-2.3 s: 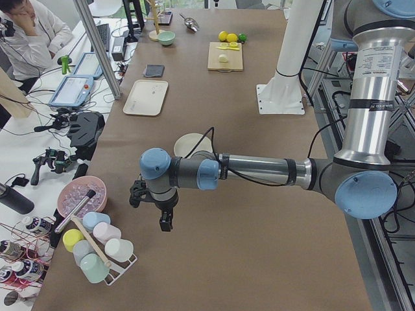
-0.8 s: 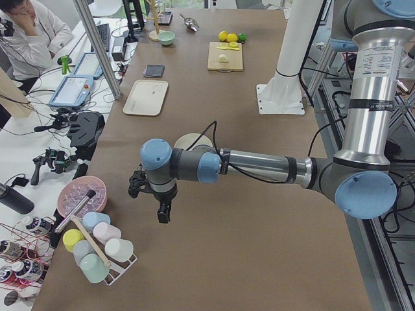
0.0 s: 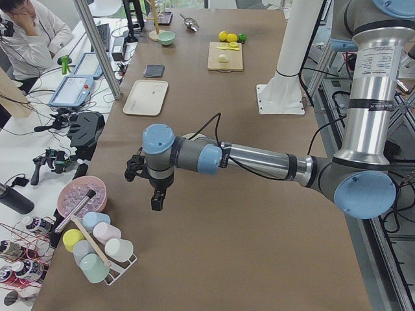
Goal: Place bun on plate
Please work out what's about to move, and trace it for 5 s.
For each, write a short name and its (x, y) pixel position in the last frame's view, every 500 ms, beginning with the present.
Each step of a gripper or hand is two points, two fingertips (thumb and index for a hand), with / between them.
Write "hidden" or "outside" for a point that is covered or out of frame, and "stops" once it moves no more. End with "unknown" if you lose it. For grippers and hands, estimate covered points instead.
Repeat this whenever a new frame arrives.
round cream plate: (193, 146) (193, 146) (193, 146) (193, 146) (193, 146) (194, 146) (194, 146) (194, 146) (194, 146) (195, 142) (192, 131)
robot's left gripper: (158, 208)/(166, 186) (155, 210)/(164, 188) (154, 206)/(164, 185) (160, 194)/(169, 175) (174, 175)/(180, 157) (182, 172)/(185, 155) (180, 173)/(183, 157) (182, 170)/(185, 158) (184, 167)/(186, 160) (189, 163)/(189, 159) (189, 159)/(189, 158)
robot's right gripper: (212, 3)/outside (212, 3)/outside (211, 4)/outside (209, 13)/(208, 8) (208, 19)/(208, 14) stops

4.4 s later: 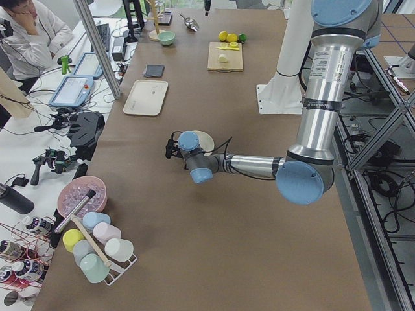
round cream plate: (196, 144) (193, 134) (190, 123) (193, 114) (202, 105) (210, 97) stops
robot's left gripper: (188, 163)/(189, 158) (189, 161)/(189, 159) (185, 145)/(186, 144) (190, 122)/(190, 121) (201, 110)/(201, 109) (207, 109)/(208, 107) (204, 115)/(205, 104) (188, 131)/(191, 116) (171, 148)/(176, 132) (158, 180)/(168, 163) (168, 203)/(178, 184)
robot's right gripper: (208, 20)/(208, 15) (208, 20)/(208, 15) (208, 20)/(208, 15) (208, 20)/(208, 15) (208, 20)/(208, 15) (207, 19)/(208, 15) (207, 22)/(208, 18) (209, 30)/(211, 25) (214, 40)/(216, 35) (220, 48)/(221, 43) (217, 59)/(220, 53)

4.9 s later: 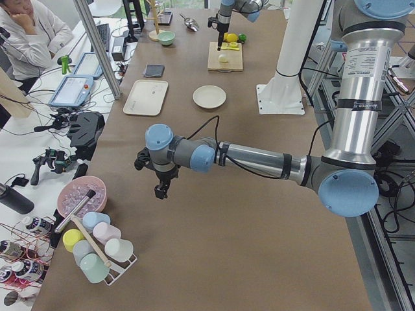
pale yellow bun: (223, 58) (223, 58) (223, 58) (223, 58) (221, 64) (218, 70) (216, 77) (215, 86) (213, 95) (212, 102) (212, 102)
robot's left gripper: (168, 202)/(178, 183) (170, 205)/(180, 186) (170, 205)/(180, 186) (170, 204)/(180, 186) (170, 205)/(180, 186) (173, 210)/(182, 190) (177, 216)/(185, 196) (178, 218)/(186, 198) (179, 220)/(187, 199) (180, 223)/(187, 202) (188, 246)/(191, 222)
robot's right gripper: (218, 58)/(220, 52) (219, 64)/(221, 57) (222, 65)/(223, 58) (222, 64)/(223, 61) (222, 63)/(222, 61) (219, 67)/(219, 65) (214, 82)/(216, 79) (211, 95)/(213, 92) (211, 97)/(215, 91) (203, 90)/(208, 82) (192, 68)/(197, 61)

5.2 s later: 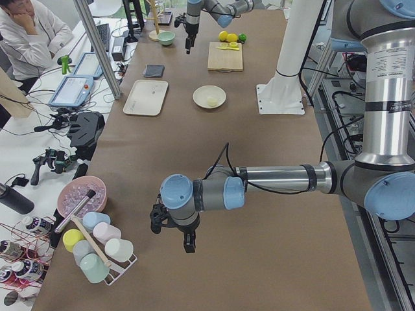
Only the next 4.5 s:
person's hand: (16, 16)/(27, 15) (16, 16)/(27, 15) (16, 16)/(27, 15) (16, 16)/(27, 14) (16, 16)/(27, 14) (16, 16)/(27, 14) (16, 16)/(27, 14) (13, 16)/(23, 15) (15, 16)/(21, 11) (18, 17)/(20, 7)
robot's left gripper: (192, 248)/(192, 223) (192, 234)/(193, 210) (189, 226)/(192, 202) (189, 224)/(191, 201) (190, 225)/(192, 202) (190, 225)/(192, 201) (189, 224)/(192, 201) (189, 223)/(192, 200) (191, 226)/(193, 203) (193, 227)/(195, 204)
robot's right gripper: (189, 58)/(193, 52) (187, 35)/(189, 29) (193, 22)/(194, 15) (208, 15)/(208, 8) (216, 14)/(216, 8) (217, 14)/(217, 7) (221, 14)/(221, 8) stops

